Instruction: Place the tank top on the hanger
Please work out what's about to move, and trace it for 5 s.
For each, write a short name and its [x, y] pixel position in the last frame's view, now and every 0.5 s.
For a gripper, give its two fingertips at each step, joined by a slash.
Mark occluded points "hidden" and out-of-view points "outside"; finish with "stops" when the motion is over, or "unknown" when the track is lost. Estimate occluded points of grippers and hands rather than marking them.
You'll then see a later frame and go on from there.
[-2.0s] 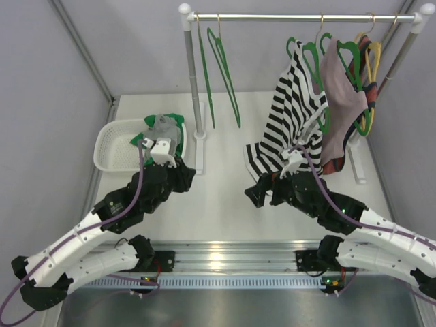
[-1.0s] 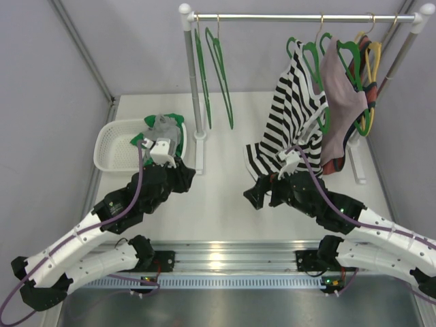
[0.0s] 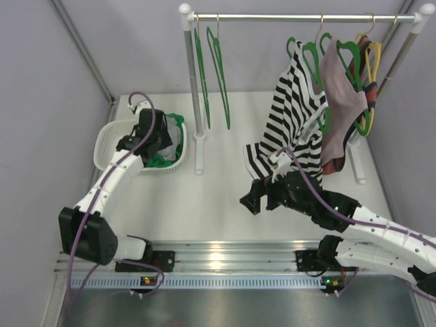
grey tank top: [164, 136] [164, 137] [163, 139] [152, 133] [154, 127] [166, 157] [176, 180] [170, 161] [170, 155] [170, 154] [176, 160]
robot's left gripper: [155, 144]/[166, 140] [167, 144]/[176, 141] [164, 133]/[164, 133] [147, 102]/[147, 102] [129, 74]/[129, 74] [148, 102]/[148, 102] [160, 109]/[160, 109] [149, 86]/[149, 86] [147, 82]/[147, 82] [145, 80]/[145, 80] [151, 86]/[151, 86]
robot's right gripper: [241, 199]/[260, 189] [243, 199]/[262, 188] [243, 201]/[262, 191] [241, 197]/[260, 186] [240, 190]/[260, 179] [241, 192]/[260, 181] [223, 225]/[240, 209] [193, 240]/[206, 221] [178, 239]/[186, 225] [183, 231]/[185, 229] [198, 224]/[198, 223]

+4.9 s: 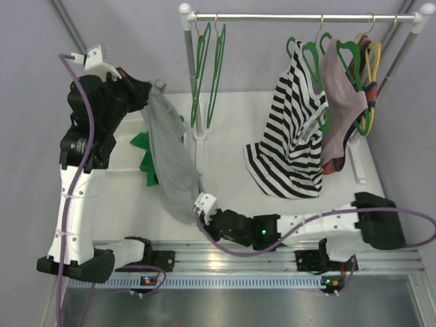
grey tank top: [173, 157] [194, 185] [206, 198] [213, 195] [213, 194] [213, 194] [213, 194] [218, 190] [229, 178] [242, 162] [238, 184]
robot's left gripper: [149, 84]/[149, 84] [181, 119]/[181, 119] [196, 144]/[205, 143] [194, 162]/[203, 162] [207, 211]/[214, 212] [218, 226]/[225, 228] [217, 227]/[225, 229] [224, 224]/[224, 224] [204, 174]/[204, 174] [199, 126]/[199, 126] [199, 149]/[199, 149]
robot's right gripper: [198, 224]/[198, 224] [212, 226]/[212, 226] [228, 193]/[229, 193] [244, 173]/[244, 173] [240, 176]/[240, 176] [240, 176]/[240, 176] [241, 176]/[241, 176] [245, 176]/[245, 176] [264, 154]/[264, 154] [301, 103]/[301, 103] [261, 141]/[261, 141]

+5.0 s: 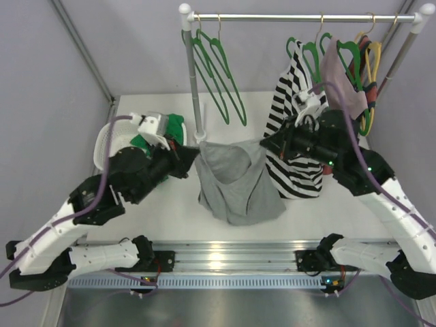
grey tank top: [238, 184] [240, 203] stops
robot's left gripper: [199, 149]/[199, 149] [212, 192]/[212, 192] [199, 192]/[199, 192] [200, 199]/[206, 199] [198, 184]/[205, 183] [194, 178]/[201, 177] [192, 175]/[200, 174] [191, 176]/[199, 176] stops
robot's right gripper: [261, 141]/[261, 141] [266, 177]/[266, 177] [257, 176]/[257, 176] [251, 170]/[255, 170] [255, 166]/[263, 166] [258, 102]/[270, 100] [230, 79]/[244, 76] [230, 80]/[242, 76] [226, 81]/[234, 78] [227, 75]/[228, 75] [231, 70]/[231, 70]

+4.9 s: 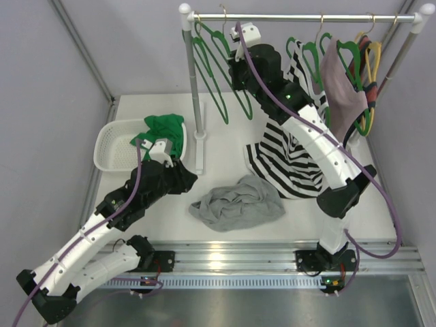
green hanger: [224, 64] [233, 66] [252, 92] [265, 151] [271, 175] [274, 184] [276, 191] [274, 202] [266, 208] [259, 212] [253, 209]
robot's left gripper: [188, 176]/[196, 176] [188, 178]/[196, 178] [192, 188]/[200, 187] [202, 207]/[210, 206] [206, 205]/[213, 204] [205, 207]/[212, 206] [211, 207]/[211, 207] [210, 201]/[210, 201] [208, 198]/[208, 198] [209, 195]/[209, 195] [208, 193]/[208, 193]
robot's right gripper: [229, 71]/[230, 71] [238, 73]/[239, 72] [257, 97]/[258, 97] [276, 161]/[277, 161] [282, 184]/[282, 183] [283, 188]/[283, 188] [286, 194]/[286, 193] [286, 209]/[286, 209] [280, 217]/[280, 217] [270, 214]/[270, 214] [264, 213]/[264, 213]

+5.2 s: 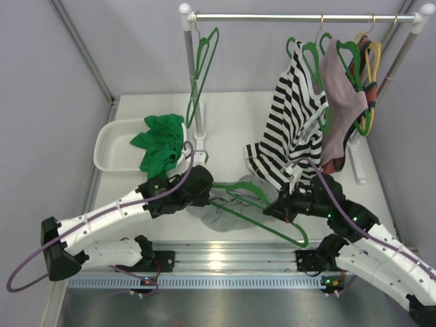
green hanger: [250, 207] [245, 213] [236, 211] [232, 208] [232, 208] [232, 208] [230, 209] [223, 213] stops
robot's left gripper: [208, 195]/[208, 195] [203, 198]/[203, 198] [202, 195]/[202, 195] [190, 200]/[198, 201] [191, 196]/[200, 197] [198, 196]/[198, 196] [205, 201]/[205, 201] [191, 199]/[198, 199] [201, 192]/[213, 194] [213, 181]/[226, 183] [221, 187]/[227, 188]
robot's right gripper: [263, 211]/[264, 210] [258, 216]/[258, 216] [249, 215]/[250, 214] [246, 212]/[246, 212] [246, 212]/[246, 212] [246, 212]/[246, 212] [242, 211]/[242, 211] [236, 217]/[237, 217] stops

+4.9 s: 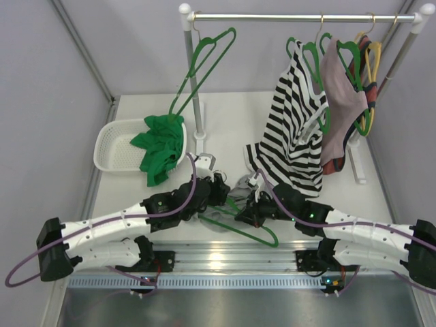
green hanger: [223, 213] [222, 213] [220, 215] [217, 216] [215, 213] [209, 205] [202, 197] [199, 193] [196, 190] stops
robot's left gripper: [219, 186]/[229, 188] [223, 189]/[223, 189] [221, 189]/[221, 189] [219, 191]/[219, 191] [217, 189]/[217, 189] [207, 180]/[207, 180] [198, 172]/[198, 172] [189, 169]/[189, 169] [189, 168]/[189, 168] [187, 167]/[187, 167] [185, 165]/[185, 165]
robot's right gripper: [235, 217]/[235, 217] [235, 216]/[237, 214] [242, 191]/[251, 187] [248, 192]/[255, 190] [252, 191]/[253, 190] [263, 192]/[264, 192] [267, 196]/[267, 196] [268, 195]/[268, 195] [267, 192]/[268, 192] [266, 194]/[266, 194] [267, 195]/[267, 195]

